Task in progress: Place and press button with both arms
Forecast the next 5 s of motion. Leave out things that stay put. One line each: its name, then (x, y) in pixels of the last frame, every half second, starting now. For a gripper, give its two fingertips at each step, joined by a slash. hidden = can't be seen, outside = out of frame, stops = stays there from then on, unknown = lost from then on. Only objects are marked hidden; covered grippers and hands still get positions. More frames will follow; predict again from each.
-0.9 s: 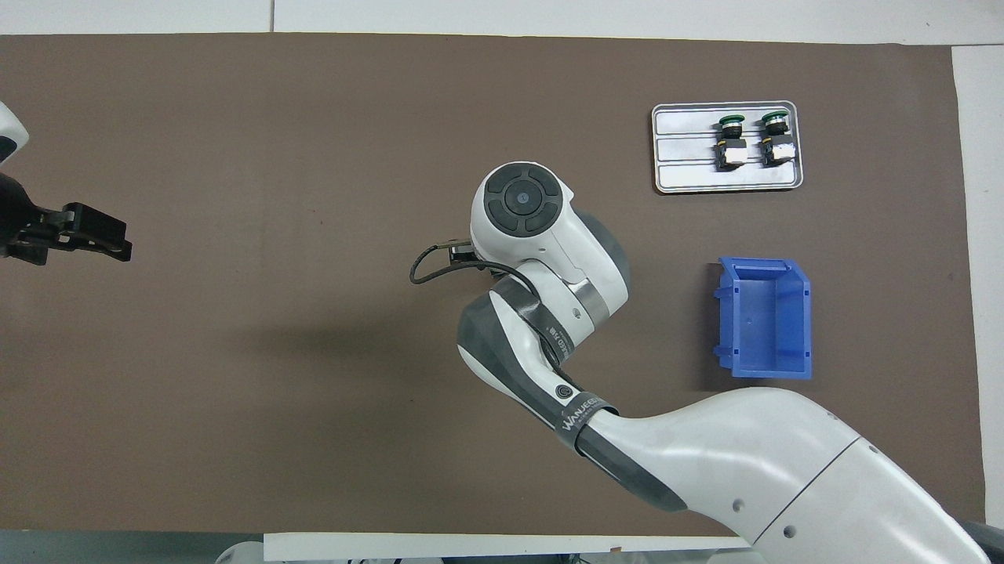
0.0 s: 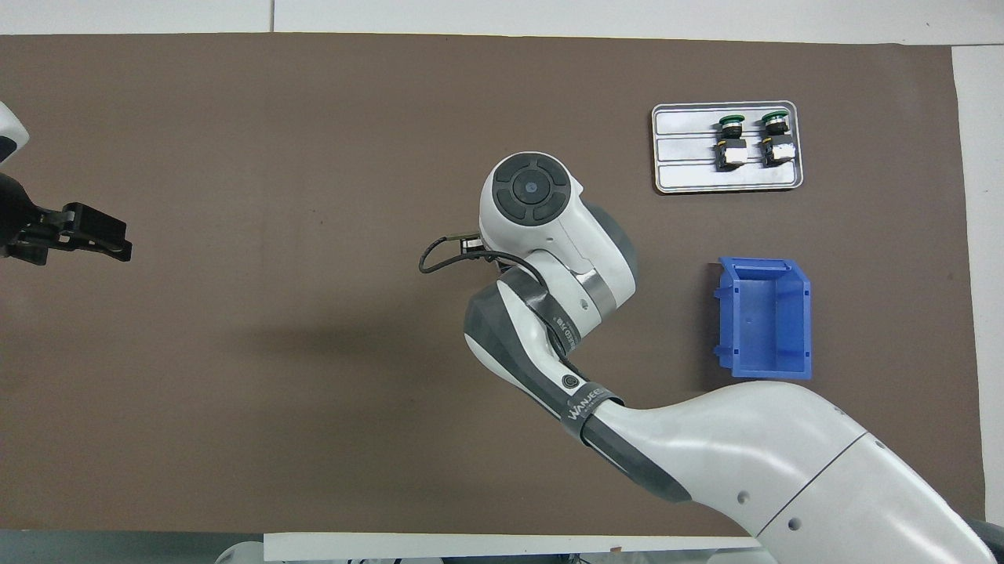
robot's right gripper: (517, 253)/(495, 255) (586, 225)/(562, 225) (716, 224)/(687, 223) (822, 265)/(792, 260) (808, 300)/(779, 295) (811, 303)/(784, 300) (780, 301)/(755, 298) (775, 305)/(751, 303) (774, 310)/(750, 308) stops

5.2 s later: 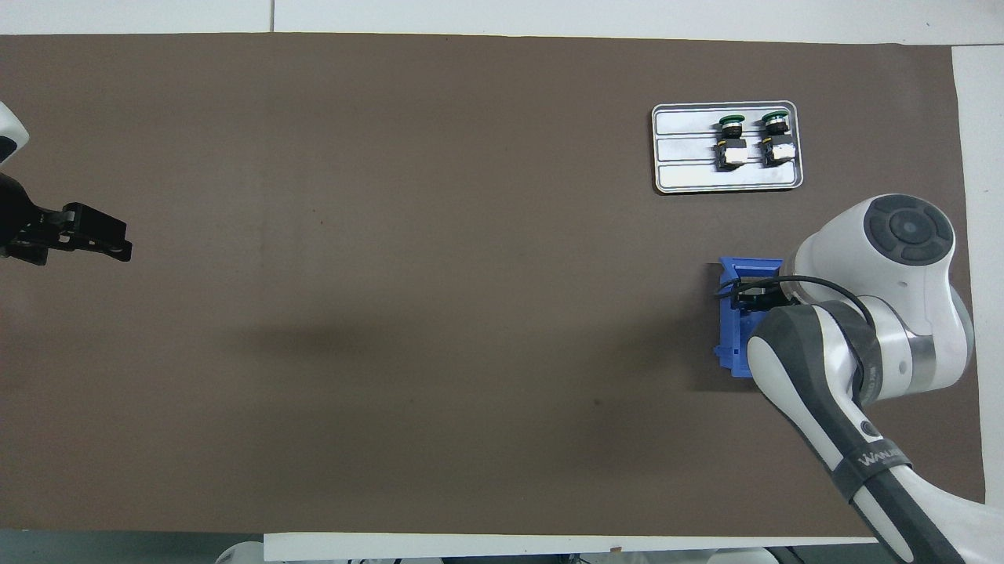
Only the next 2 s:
robot's right gripper: (784, 311)/(742, 308) (791, 304)/(742, 302) (839, 271)/(773, 273) (869, 233)/(790, 233) (918, 218)/(829, 216)

